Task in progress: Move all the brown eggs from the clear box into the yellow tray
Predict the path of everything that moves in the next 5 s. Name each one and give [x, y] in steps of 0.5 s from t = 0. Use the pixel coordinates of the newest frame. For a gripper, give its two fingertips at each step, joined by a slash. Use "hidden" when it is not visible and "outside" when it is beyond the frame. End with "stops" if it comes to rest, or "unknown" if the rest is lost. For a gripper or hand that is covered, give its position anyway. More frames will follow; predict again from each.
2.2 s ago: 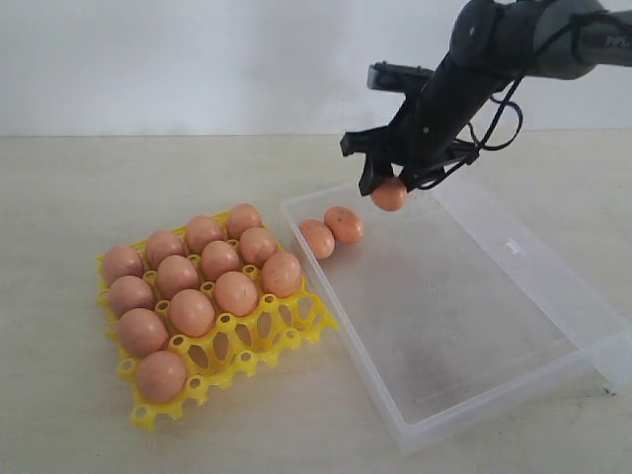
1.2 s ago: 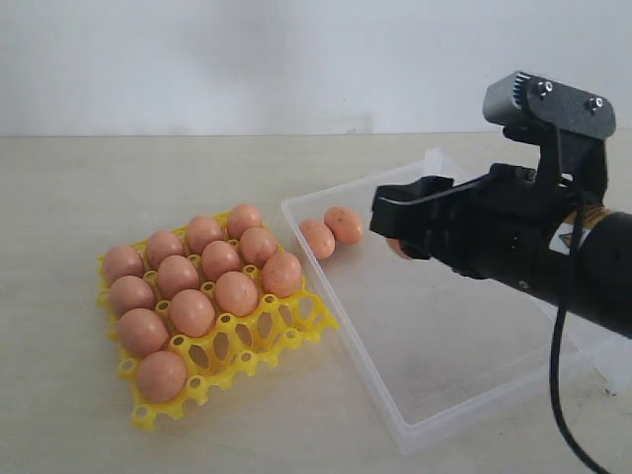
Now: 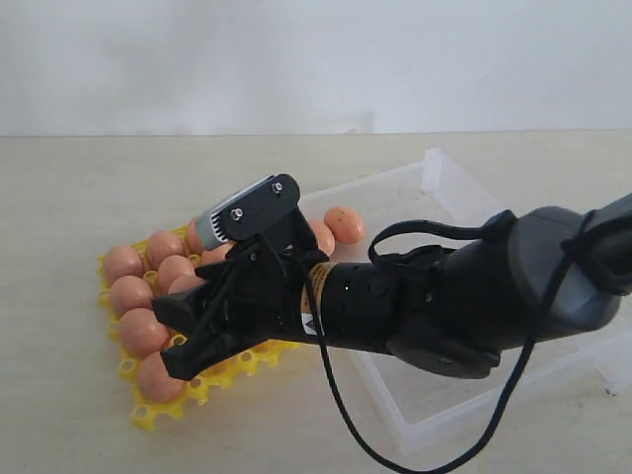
brown egg: [344, 224] [344, 224] [344, 224] [344, 224] [344, 224] [344, 224] [344, 224] [345, 224] [347, 225] [353, 225] [363, 220]
robot's right gripper: [160, 311]/[196, 284] [175, 333]/[208, 307] [173, 333]/[207, 309] [174, 336]/[211, 311] [150, 277]/[192, 254] [246, 179]/[287, 147] [385, 184]/[421, 170] [344, 201]/[373, 188] [324, 228]/[351, 216] [327, 235]/[351, 224] [348, 213]/[379, 210]

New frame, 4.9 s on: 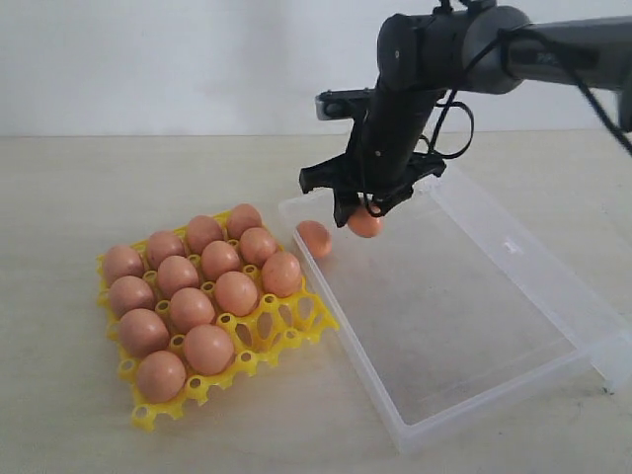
brown egg: [363, 220] hidden hidden hidden hidden [259, 326] stops
robot's right gripper: [338, 222]/[368, 218] [205, 211]/[246, 196] [189, 295]/[226, 281] [208, 314]/[243, 294] [204, 312]/[247, 288] [204, 284]/[252, 264] [273, 101]/[323, 107] [344, 194]/[381, 190] [339, 210]/[373, 205] [304, 222]/[338, 218] [302, 233]/[335, 230]

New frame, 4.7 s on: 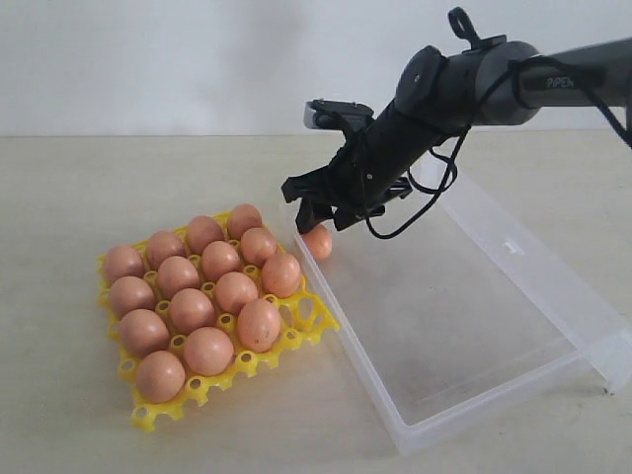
brown egg: [314, 241] [327, 237] [350, 191] [415, 186] hidden hidden hidden hidden hidden [303, 306] [303, 306]
robot's right gripper: [299, 225]/[333, 222] [305, 233]/[332, 231] [325, 188]/[357, 187] [433, 161]/[473, 168] [248, 202]/[282, 192] [250, 268]/[282, 253] [266, 276]/[298, 261] [275, 278]/[307, 262] [271, 280]/[310, 261] [270, 280]/[310, 260] [293, 219]/[295, 218]

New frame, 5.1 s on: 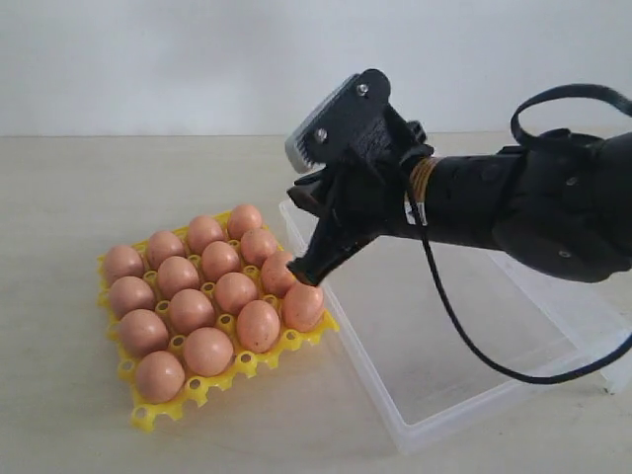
robot's right gripper: [296, 196]/[296, 195] [569, 107]/[570, 107] outside outside outside outside outside stops

